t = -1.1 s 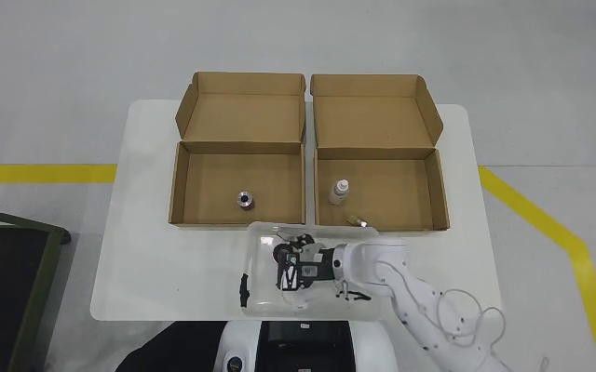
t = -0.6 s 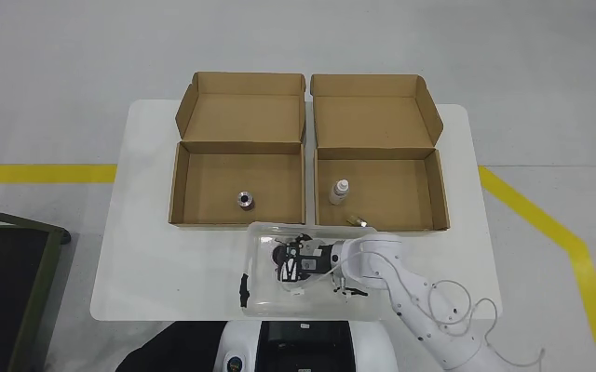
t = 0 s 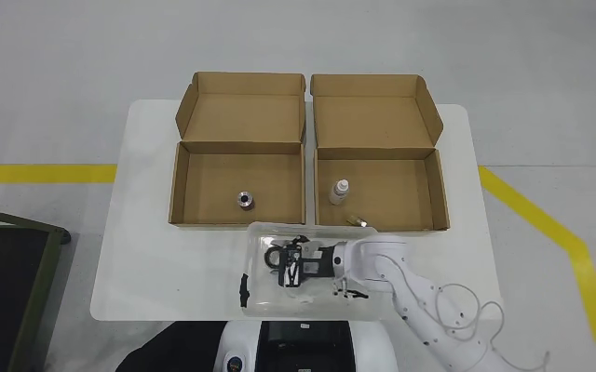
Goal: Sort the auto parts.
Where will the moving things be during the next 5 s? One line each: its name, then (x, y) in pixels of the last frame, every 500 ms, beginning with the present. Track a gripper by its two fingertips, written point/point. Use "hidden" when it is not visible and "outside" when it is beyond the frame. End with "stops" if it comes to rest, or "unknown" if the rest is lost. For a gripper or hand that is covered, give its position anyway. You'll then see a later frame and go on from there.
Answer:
dark metal cylindrical sleeve: (276, 257) (270, 246) (266, 228) (274, 189) (289, 165) (292, 161) (278, 166) (264, 170) (263, 175) (266, 179) (267, 183)
robot's right gripper: (272, 271)/(273, 244) (264, 273)/(266, 243) (255, 248)/(261, 213) (259, 207)/(271, 166) (278, 187)/(296, 137) (287, 186)/(307, 132) (271, 189)/(286, 142) (247, 190)/(259, 156) (255, 193)/(267, 167) (260, 193)/(272, 171) (259, 193)/(271, 174)

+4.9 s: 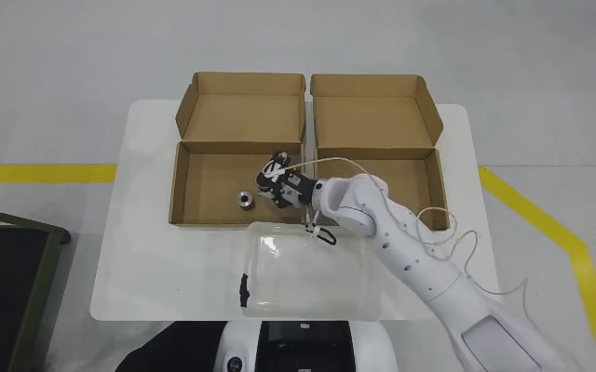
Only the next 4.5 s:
dark metal cylindrical sleeve: (267, 182) (266, 185) (269, 190) (272, 193) stops
robot's right gripper: (260, 193)/(271, 173) (259, 194)/(270, 175) (257, 201)/(272, 176) (249, 212)/(275, 160) (278, 197)/(314, 135) (333, 209)/(383, 153) (381, 228)/(438, 186) (412, 234)/(474, 201) stops

